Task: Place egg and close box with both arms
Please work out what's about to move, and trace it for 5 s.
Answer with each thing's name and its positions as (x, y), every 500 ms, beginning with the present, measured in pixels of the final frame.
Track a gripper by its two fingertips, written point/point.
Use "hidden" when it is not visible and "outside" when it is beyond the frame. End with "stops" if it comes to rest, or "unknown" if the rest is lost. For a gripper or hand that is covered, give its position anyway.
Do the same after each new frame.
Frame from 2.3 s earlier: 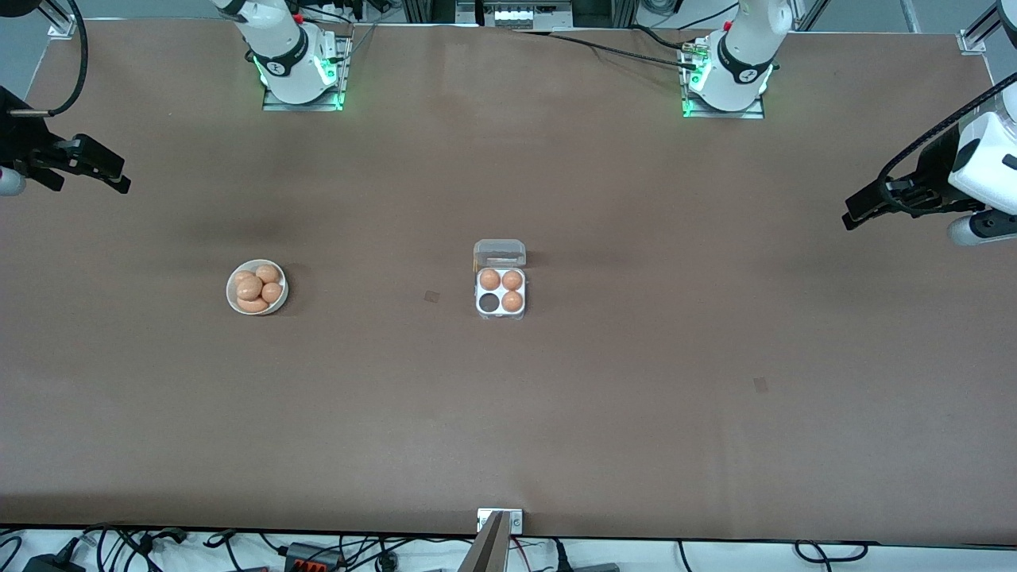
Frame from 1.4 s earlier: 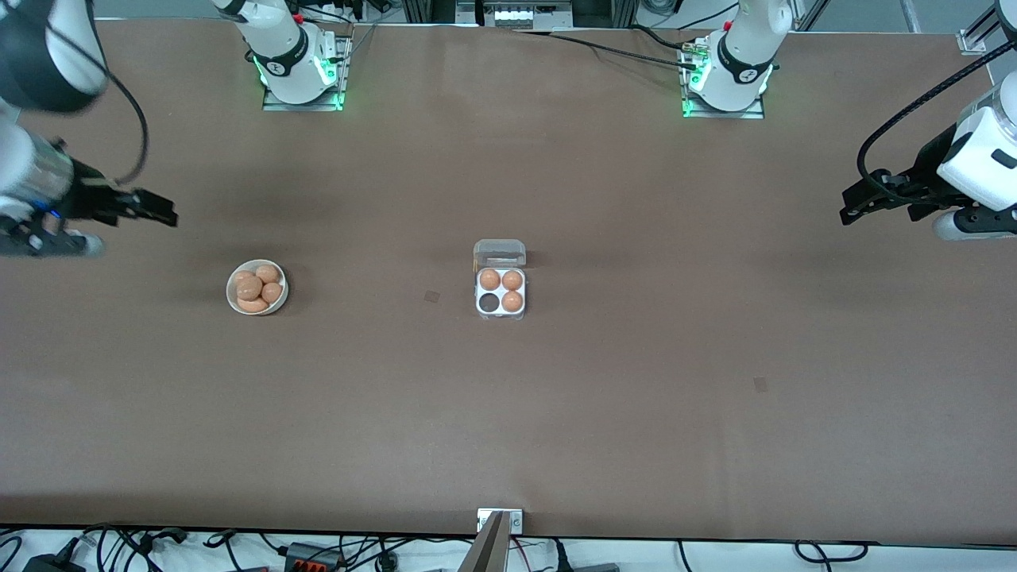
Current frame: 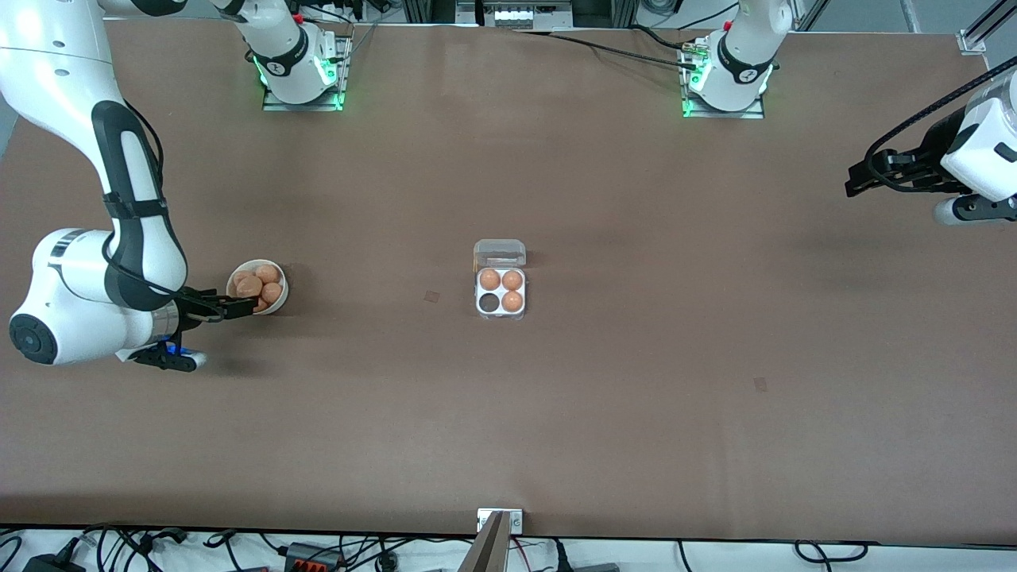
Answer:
brown egg: (248, 286) (248, 286) (248, 286) (248, 286) (249, 286) (274, 288) (330, 293) (386, 297) (446, 298) (477, 297) (485, 298)
robot's left gripper: (850, 191)/(912, 186) (847, 182)/(909, 177) (848, 186)/(910, 182) (853, 217)/(910, 212) (849, 226)/(905, 222) (859, 227)/(881, 226) (862, 216)/(871, 216) (856, 205)/(858, 205) (835, 197)/(836, 197) (819, 190)/(821, 190) (819, 190)/(821, 190)
robot's right gripper: (215, 293)/(254, 299) (217, 288)/(254, 296) (224, 285)/(255, 292) (231, 284)/(261, 290) (239, 284)/(258, 288) (239, 285)/(258, 288) (247, 290)/(268, 289) (373, 299)/(396, 292) (440, 293)/(462, 289) (464, 294)/(485, 291) (470, 293)/(491, 291)

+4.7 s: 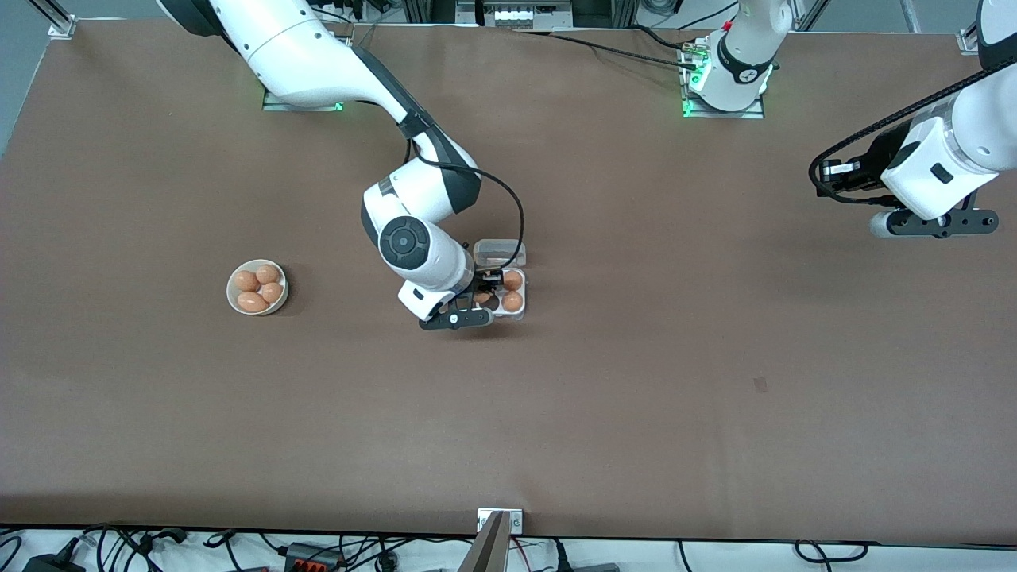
robot's left gripper: (818, 190)/(822, 190) (819, 190)/(821, 190) (806, 188)/(808, 188) (803, 187)/(805, 187) (773, 181)/(775, 181) (716, 179)/(718, 180) (613, 183)/(613, 183) (533, 202)/(533, 202) (501, 214)/(502, 214) (499, 221)/(500, 221) (497, 226)/(498, 226)
robot's right gripper: (468, 293)/(489, 291) (470, 293)/(490, 291) (473, 299)/(493, 297) (475, 298)/(500, 296) (455, 306)/(499, 301) (336, 307)/(388, 310) (213, 308)/(269, 312) (111, 299)/(168, 308) (56, 255)/(117, 260) (73, 228)/(134, 230) (71, 213)/(133, 214)

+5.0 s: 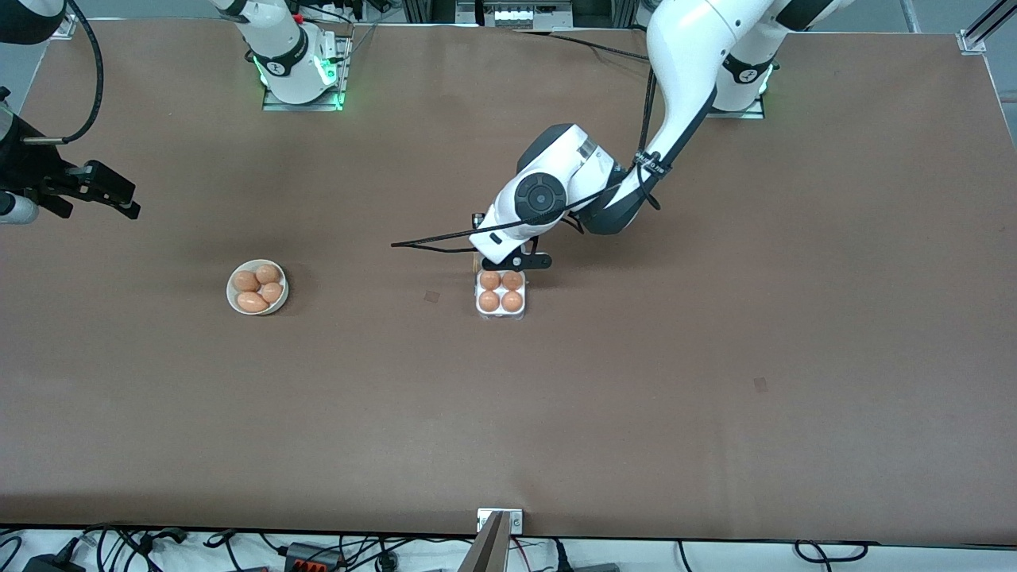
robot's left gripper: (497, 225)/(498, 225) (493, 243)/(493, 243) (492, 272)/(493, 272) (534, 276)/(535, 276) (656, 281)/(657, 281) (722, 283)/(723, 283) (791, 278)/(792, 278) (823, 236)/(824, 236) (832, 228)/(834, 228) (825, 226)/(868, 227) (816, 225)/(878, 226)
robot's right gripper: (71, 212)/(134, 214) (69, 214)/(132, 215) (77, 215)/(140, 215) (70, 207)/(132, 208) (73, 201)/(135, 202) (72, 199)/(135, 200) (67, 195)/(130, 197) stops

